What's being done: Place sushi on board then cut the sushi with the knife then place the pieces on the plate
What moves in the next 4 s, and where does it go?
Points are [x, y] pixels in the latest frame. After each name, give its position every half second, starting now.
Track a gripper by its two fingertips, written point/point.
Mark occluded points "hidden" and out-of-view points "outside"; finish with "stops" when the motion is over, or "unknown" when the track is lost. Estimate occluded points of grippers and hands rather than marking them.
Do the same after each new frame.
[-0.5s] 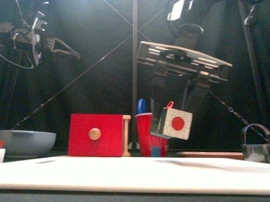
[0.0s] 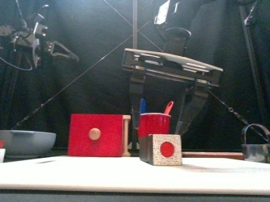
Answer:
left gripper: [79, 59]/[78, 62] [79, 57]/[78, 61] [79, 56]/[78, 59] [78, 56]/[78, 59] [78, 59]/[77, 63] [77, 62]/[76, 66] [75, 65]/[74, 69] [75, 67]/[74, 70] [73, 69]/[72, 72]
right gripper: [136, 129]/[178, 135] [158, 110]/[185, 119] [179, 91]/[192, 103] [190, 86]/[195, 99] [176, 94]/[182, 105] [168, 100]/[175, 111] [165, 104]/[174, 116] [165, 109]/[171, 115] [166, 109]/[169, 111]

